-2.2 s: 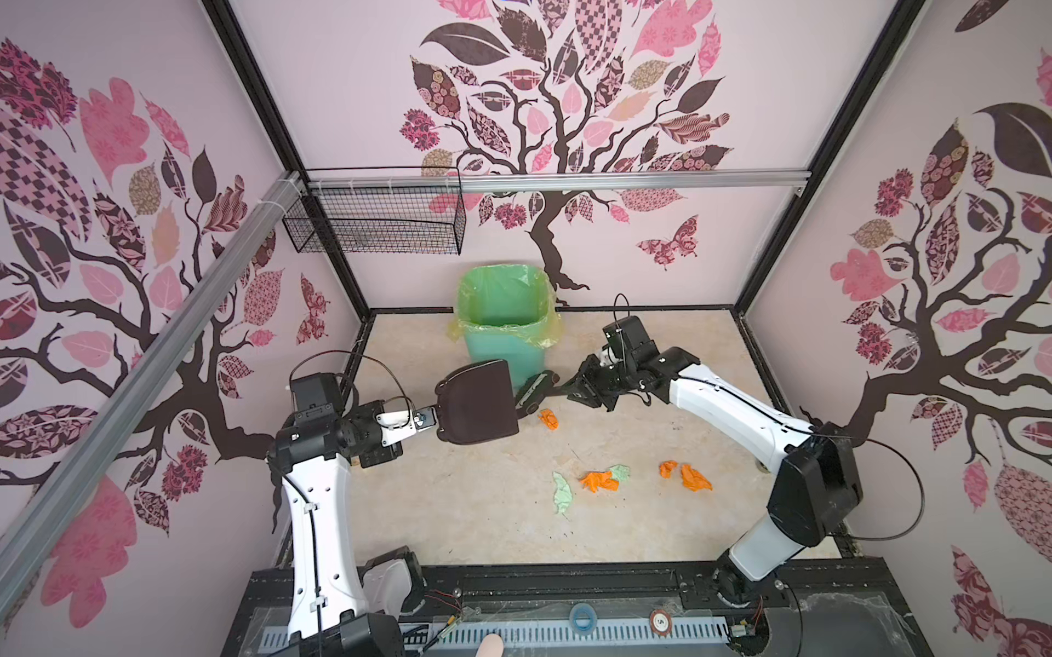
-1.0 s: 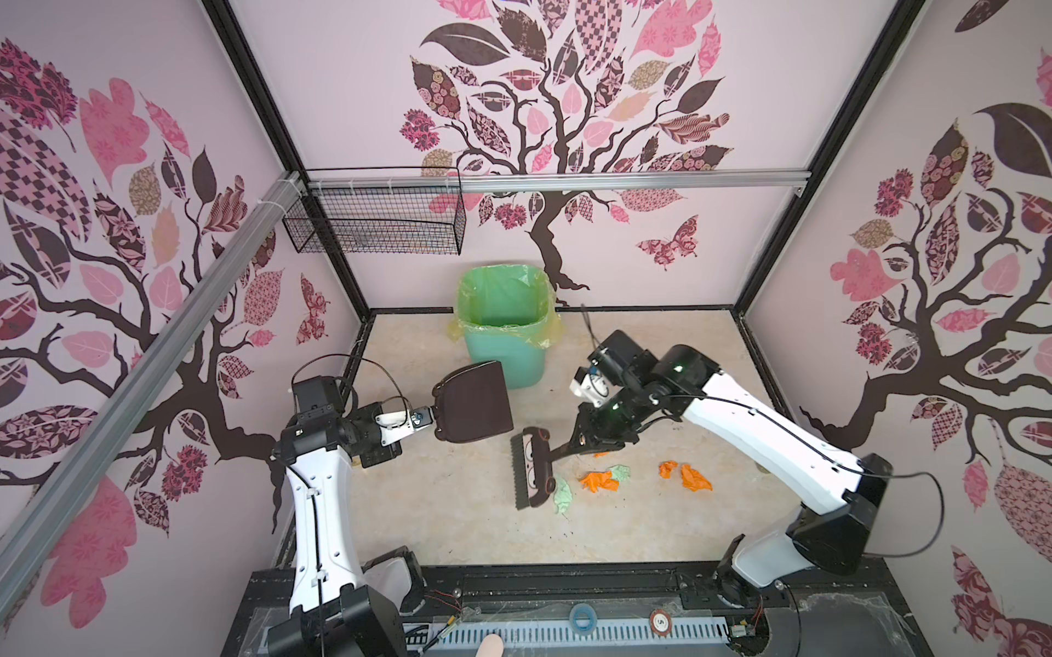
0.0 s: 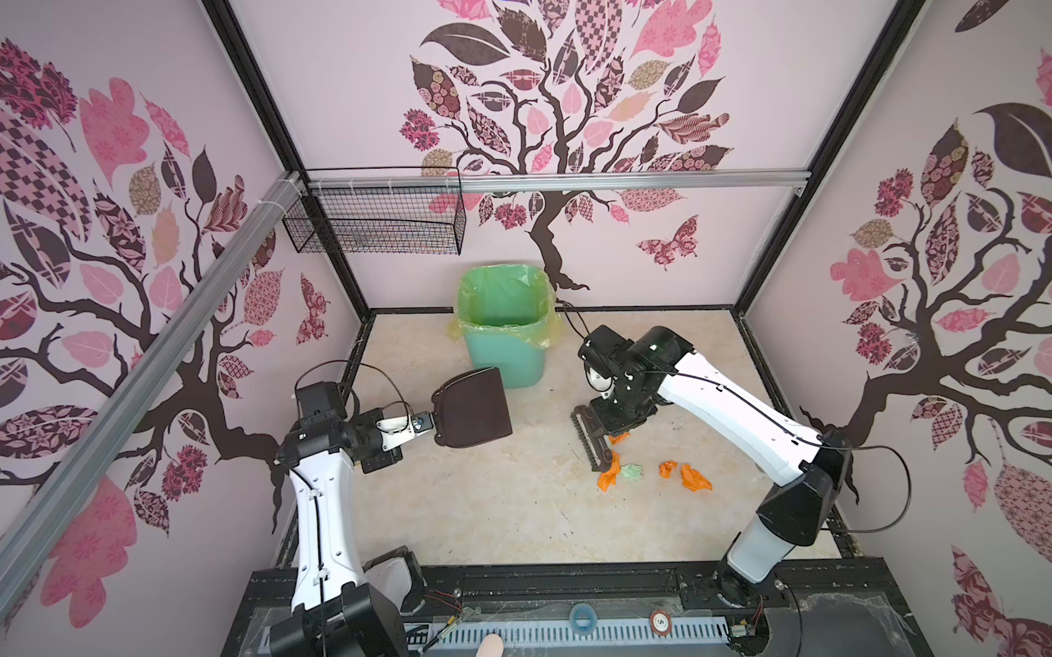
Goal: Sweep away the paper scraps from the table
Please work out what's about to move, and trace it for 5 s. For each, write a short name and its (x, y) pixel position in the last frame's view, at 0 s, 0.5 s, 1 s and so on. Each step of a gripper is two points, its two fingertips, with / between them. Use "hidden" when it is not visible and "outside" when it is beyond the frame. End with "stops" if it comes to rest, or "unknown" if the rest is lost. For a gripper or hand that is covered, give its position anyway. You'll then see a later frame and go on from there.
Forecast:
dark brown dustpan: (462, 411) (468, 422) (478, 447) (478, 448) (478, 448) (478, 454) (481, 463) (494, 460) (507, 449) (516, 454) (521, 457)
dark brown hand brush: (598, 432) (659, 396) (730, 430) (754, 461) (719, 461) (682, 449) (665, 431) (665, 418) (651, 425) (619, 432) (612, 430)
small orange paper scrap: (618, 435) (618, 435) (618, 435) (618, 435) (618, 435) (616, 434) (609, 429) (603, 425) (603, 425) (582, 426) (565, 430)
long green paper scrap: hidden (602, 440) (602, 440) (602, 440) (602, 440) (600, 440) (594, 438) (587, 437) (587, 437) (571, 440) (556, 438)
large orange paper scrap: (610, 471) (610, 471) (610, 471) (610, 471) (610, 471) (607, 471) (596, 468) (587, 466) (587, 466) (572, 476) (556, 477)
small green paper scrap: (631, 471) (631, 471) (631, 471) (631, 471) (631, 471) (628, 471) (618, 468) (610, 466) (610, 466) (600, 484) (593, 494)
small orange paper scrap: (667, 470) (667, 470) (667, 470) (667, 470) (661, 465) (642, 456) (622, 452) (615, 452) (615, 452) (591, 457) (569, 458)
large orange paper scrap: (694, 478) (694, 478) (694, 478) (694, 478) (683, 471) (654, 457) (629, 451) (620, 450) (620, 450) (596, 458) (574, 460)
robot's left gripper: (406, 433)/(406, 435) (414, 442)/(414, 444) (426, 460)/(426, 462) (429, 461)/(429, 463) (429, 461)/(429, 463) (432, 466)/(432, 467) (429, 451)/(428, 453) (446, 439)/(446, 440) (459, 429)/(459, 431) (466, 445)/(465, 447) (467, 460)/(467, 462)
robot's right gripper: (605, 432)/(614, 428) (662, 397)/(673, 399) (730, 423)/(742, 428) (751, 457)/(763, 461) (720, 464)/(731, 468) (673, 443)/(684, 445) (655, 429)/(666, 431) (667, 410)/(677, 409) (646, 416)/(655, 414) (613, 436)/(622, 433) (583, 437)/(592, 435)

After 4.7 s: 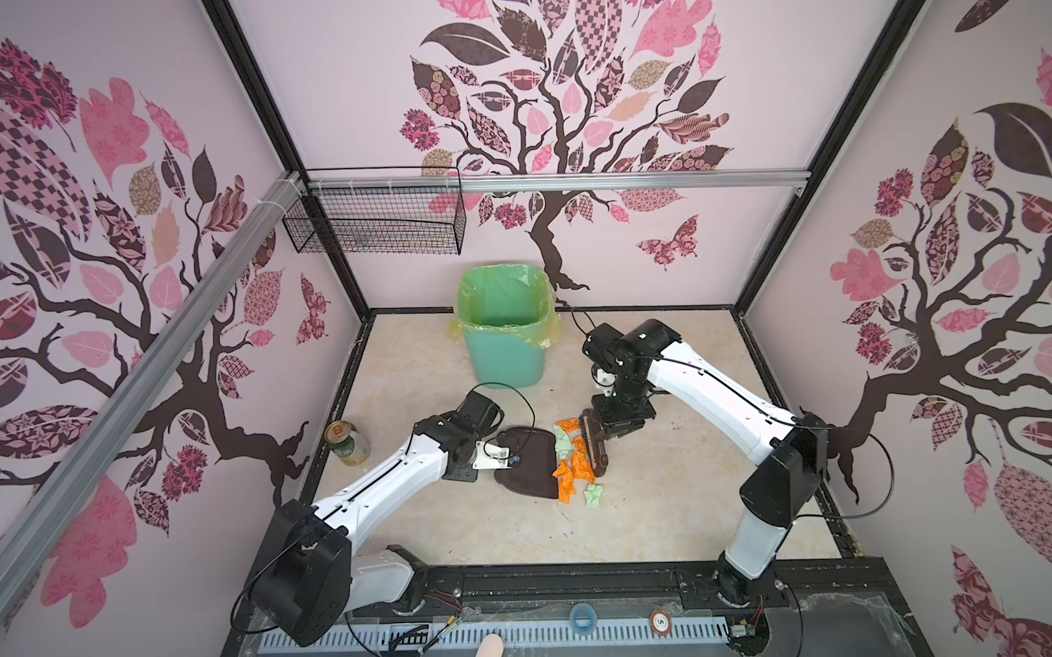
dark brown dustpan: (519, 460) (522, 455) (524, 449) (524, 444) (522, 428) (516, 401) (509, 360) (501, 322) (491, 302) (482, 290) (479, 277)
dark brown hand brush: (603, 435) (617, 427) (632, 419) (648, 434) (645, 435) (638, 433) (635, 436) (635, 443) (633, 447) stops
small orange paper scrap: (569, 427) (563, 432) (557, 436) (558, 430) (559, 414) (556, 388) (549, 348) (541, 309) (522, 292) (506, 285) (503, 278)
long green paper scrap: (562, 442) (552, 435) (543, 428) (541, 420) (540, 402) (535, 375) (527, 337) (518, 300) (506, 282) (498, 272) (496, 261)
large orange paper scrap: (564, 481) (550, 475) (537, 468) (533, 461) (529, 446) (523, 419) (516, 378) (508, 338) (496, 315) (490, 305) (496, 298)
small orange paper scrap: (577, 460) (563, 456) (550, 452) (547, 446) (545, 430) stops
large orange paper scrap: (582, 463) (568, 459) (555, 454) (551, 448) (549, 432) (544, 405) (537, 363) (528, 323) (516, 304) (508, 297) (510, 296)
robot's left gripper: (467, 456)/(466, 458) (467, 460)/(467, 462) (471, 460)/(471, 462) (471, 453)/(471, 454) (461, 431)/(461, 433) (450, 405)/(450, 407) (448, 368)/(448, 370) (435, 332)/(435, 333) (430, 312)/(430, 313) (422, 296)/(422, 297) (423, 276)/(423, 277)
robot's right gripper: (606, 438)/(616, 437) (581, 437)/(590, 436) (629, 415)/(639, 415) (652, 445)/(663, 445) (648, 443)/(659, 443) (643, 441)/(653, 440) (639, 440)/(649, 439) (639, 448)/(648, 447) (638, 455)/(648, 454) stops

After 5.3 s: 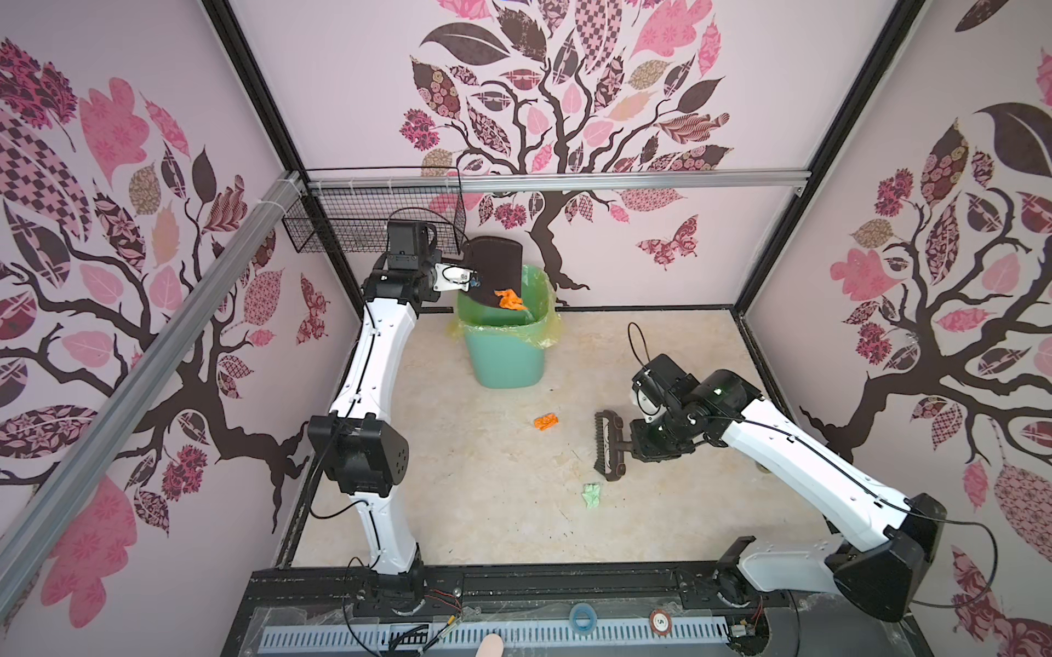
dark brown dustpan: (483, 274) (480, 286) (447, 330) (462, 378) (473, 405) (478, 424) (478, 422) (480, 434) (486, 469) (494, 467) (504, 450)
dark brown hand brush: (626, 445) (625, 422) (554, 401) (566, 414) (612, 439) (653, 469) (645, 503) (626, 463) (635, 420) (619, 445) (594, 444)
small green paper scrap: (592, 494) (592, 494) (592, 494) (592, 494) (592, 494) (592, 494) (587, 485) (577, 465) (575, 462) (573, 462) (559, 463)
small orange paper scrap: (546, 422) (546, 422) (546, 422) hidden hidden (575, 442) (575, 442) (575, 442) (575, 442) (573, 442) (558, 442)
robot's left gripper: (427, 265)/(427, 267) (416, 282)/(416, 283) (379, 346)/(380, 348) (398, 404)/(399, 406) (412, 421)/(413, 423) (422, 445)/(423, 447) (422, 439)/(423, 441) (426, 450)/(426, 451) (433, 467)/(433, 469) (445, 454)/(444, 456) (454, 443)/(453, 445)
robot's right gripper: (634, 454)/(643, 453) (631, 431)/(640, 431) (571, 406)/(578, 409) (571, 416)/(577, 422) (620, 443)/(628, 449) (674, 490)/(683, 496) (642, 512)/(651, 518) (631, 476)/(640, 483) (634, 426)/(644, 429) (625, 442)/(635, 443) (604, 437)/(613, 437)

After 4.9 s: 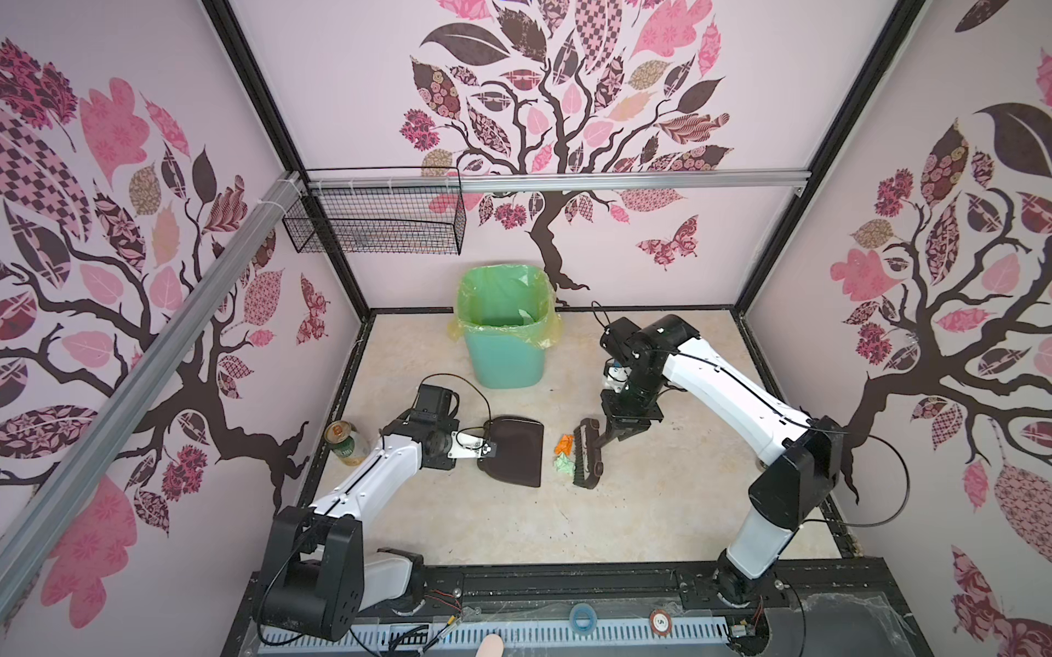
dark brown dustpan: (503, 450) (508, 449) (512, 437) (504, 434) (499, 410) (493, 371) (486, 334) (475, 299) (479, 290) (478, 264) (483, 300)
dark brown hand brush: (598, 447) (575, 434) (574, 420) (604, 403) (614, 402) (616, 416) (617, 430) (615, 447) (614, 451) (621, 437) (647, 402)
small green paper scrap: (564, 465) (539, 458) (536, 443) (529, 440) (527, 416) (521, 379) (513, 342) (501, 307) (518, 311) hidden hidden
small orange paper scrap: (564, 443) (536, 438) (532, 424) (526, 418) (523, 392) (518, 355) (509, 320) (495, 287) (518, 297) hidden hidden
robot's left gripper: (453, 443)/(452, 445) (460, 447)/(459, 448) (461, 440)/(461, 441) (450, 443)/(450, 444) (440, 415)/(440, 417) (436, 370)/(436, 372) (425, 332)/(425, 333) (414, 303)/(414, 304) (419, 273)/(419, 274) (420, 249)/(420, 251) (414, 314)/(414, 316)
robot's right gripper: (608, 439)/(617, 439) (583, 423)/(591, 424) (583, 415)/(591, 416) (630, 395)/(639, 398) (633, 401)/(641, 403) (634, 417)/(643, 418) (632, 425)/(641, 427) (632, 445)/(640, 447) (633, 455)/(641, 456) (635, 443)/(644, 445) (661, 405)/(671, 406)

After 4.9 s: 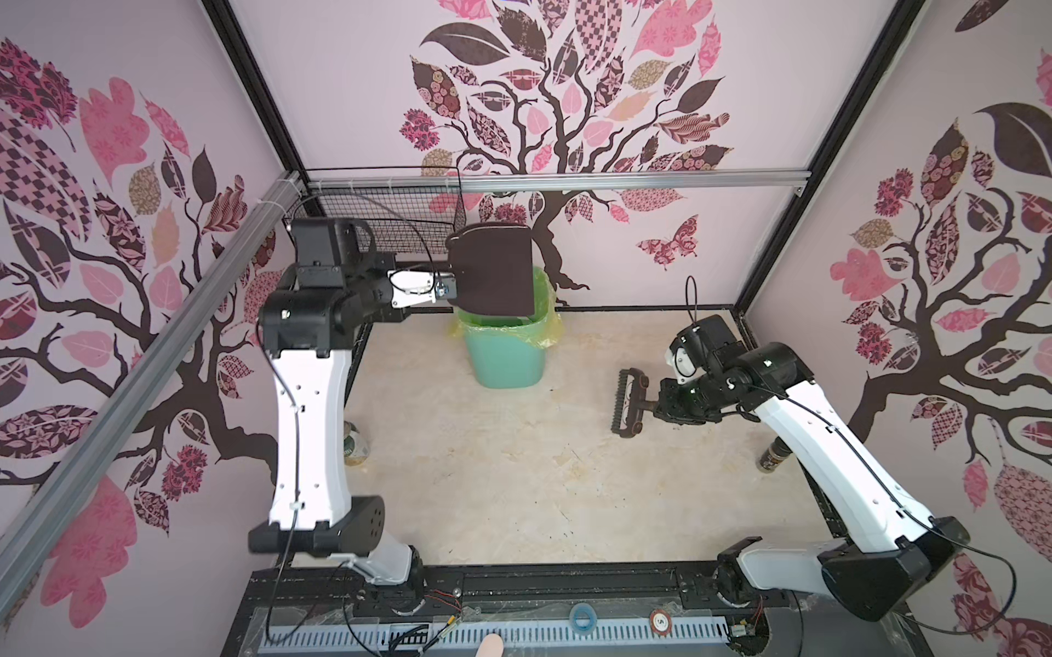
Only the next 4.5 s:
dark brown dustpan: (478, 273) (501, 409) (516, 427) (519, 436) (523, 445) stops
dark brown hand brush: (644, 404) (658, 394) (664, 401) (666, 414) (669, 427) (670, 434) stops
robot's left gripper: (407, 277)/(408, 279) (442, 426)/(443, 427) (467, 442)/(468, 443) (477, 454)/(477, 455) (477, 443)/(478, 460) (445, 412)/(451, 427) (417, 384)/(430, 397) (426, 401)/(458, 405) (407, 393)/(445, 389) (412, 395)/(450, 394)
robot's right gripper: (656, 413)/(665, 414) (665, 402)/(673, 405) (674, 411)/(679, 417) (676, 423)/(680, 430) (679, 442)/(682, 449) (682, 464)/(696, 491) (716, 428)/(745, 463) (701, 424)/(738, 442) (691, 404)/(729, 416) (685, 386)/(723, 395)

